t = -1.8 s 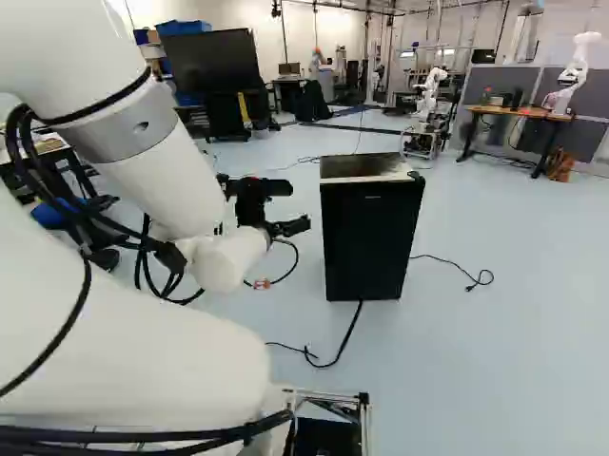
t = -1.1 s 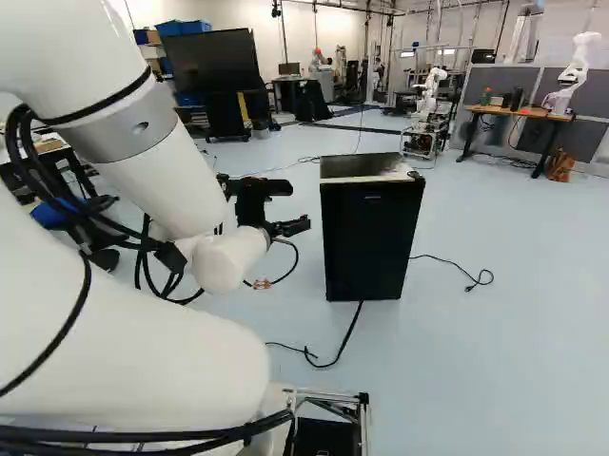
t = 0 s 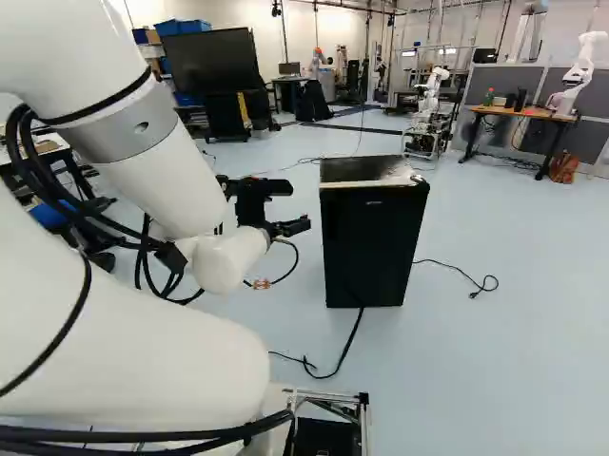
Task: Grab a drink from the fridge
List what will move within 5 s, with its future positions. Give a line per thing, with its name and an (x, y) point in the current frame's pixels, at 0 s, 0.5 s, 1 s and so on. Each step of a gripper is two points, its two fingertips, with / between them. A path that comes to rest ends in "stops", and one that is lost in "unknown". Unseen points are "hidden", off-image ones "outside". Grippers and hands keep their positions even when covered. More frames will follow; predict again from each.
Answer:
robot's right gripper: (263, 215)/(305, 216) (263, 215)/(305, 216) (260, 213)/(302, 213) (256, 207)/(296, 208) (252, 201)/(292, 205) (257, 198)/(294, 204) (271, 201)/(305, 211) (283, 203)/(314, 215) (291, 205)/(319, 218) (295, 202)/(321, 216) (300, 198)/(325, 212)

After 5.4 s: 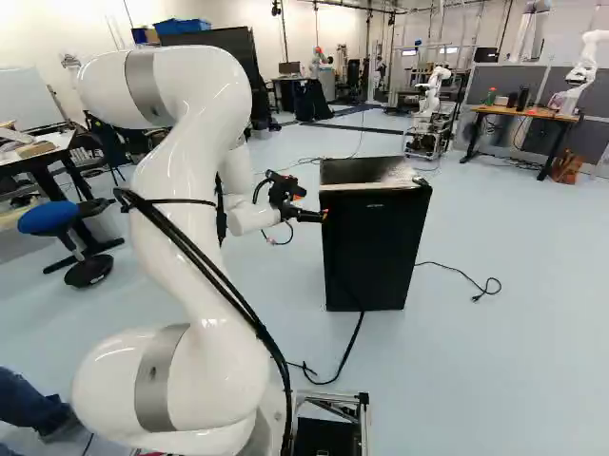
black mini fridge door: (372, 247) (372, 247) (372, 247) (372, 247) (372, 247) (372, 247) (373, 248) (375, 255) (378, 260) (383, 265) (390, 270)
robot's right gripper: (306, 197)/(330, 212) (312, 197)/(335, 213) (315, 197)/(337, 214) (317, 197)/(339, 214) (319, 197)/(341, 214) (322, 197)/(344, 214) (328, 199)/(350, 217) (336, 203)/(358, 222) (347, 209)/(369, 230) (360, 217)/(382, 241) (375, 234)/(394, 265)

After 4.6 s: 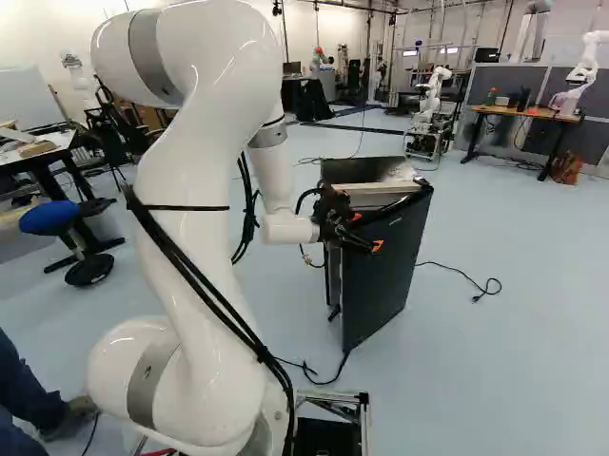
black mini fridge door: (383, 266) (392, 271) (405, 278) (430, 282) (447, 282) (450, 282) (450, 282) (450, 282) (450, 282) (450, 282) (469, 279)
black strap: (330, 358) (332, 356) (337, 355) (343, 356) (346, 358) (347, 358) (347, 358) (347, 358) (347, 358) (347, 358) (358, 360)
robot's right gripper: (362, 220)/(385, 245) (377, 238)/(395, 270) (384, 261)/(397, 300) (386, 264)/(398, 304) (397, 256)/(409, 296) (409, 247)/(420, 285) (419, 239)/(428, 276) (427, 225)/(435, 262) (436, 219)/(443, 255) (450, 215)/(456, 251) (465, 212)/(469, 249)

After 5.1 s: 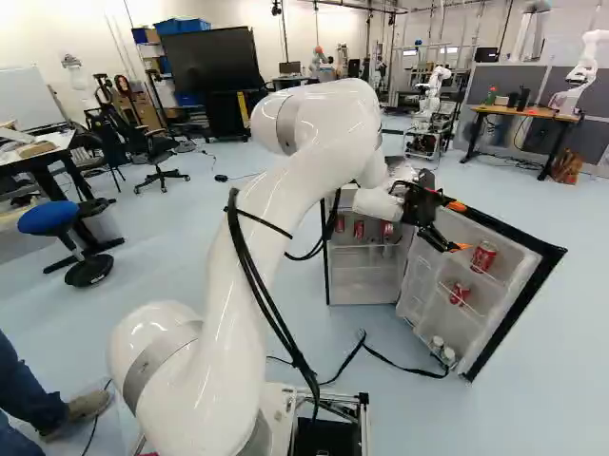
robot's right gripper: (466, 212)/(470, 249) (469, 216)/(474, 254) (454, 209)/(471, 243) (430, 201)/(456, 230) (402, 197)/(435, 219) (380, 195)/(417, 210) (363, 192)/(400, 200) (346, 195)/(383, 197) (341, 204)/(376, 203) (343, 211)/(377, 211) (342, 218)/(376, 219)

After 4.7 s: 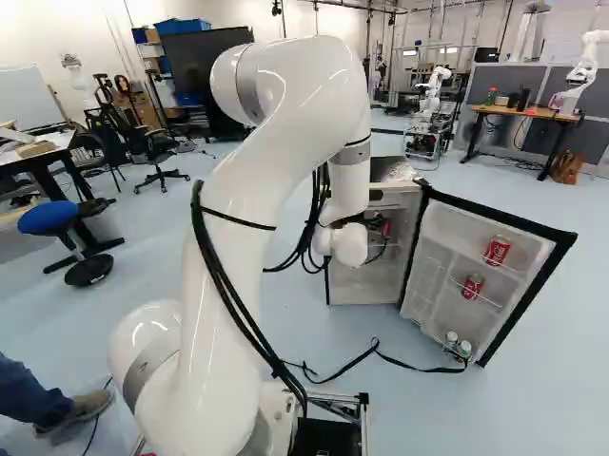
robot's right gripper: (343, 214)/(377, 214) (342, 221)/(376, 222) (342, 226)/(374, 227) (342, 230)/(373, 231) (342, 233)/(371, 234) (343, 236)/(372, 236) (345, 234)/(372, 234) (345, 231)/(372, 230) stops

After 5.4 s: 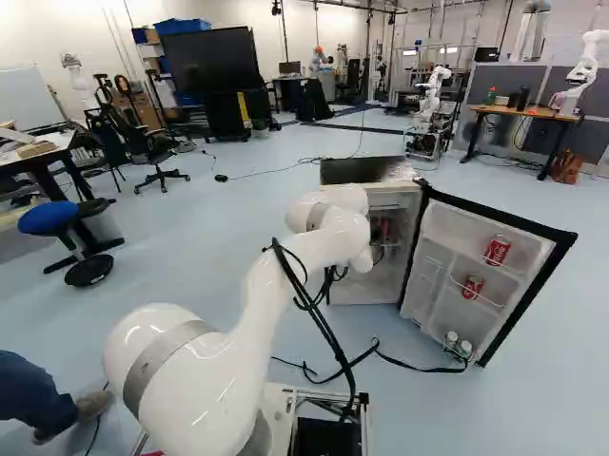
robot's right gripper: (349, 229)/(374, 226) (349, 227)/(374, 224) (349, 226)/(373, 223) (351, 225)/(371, 222) (356, 221)/(365, 220) (357, 219)/(366, 217) (358, 224)/(367, 223) (358, 230)/(368, 229) (359, 231)/(369, 231) stops

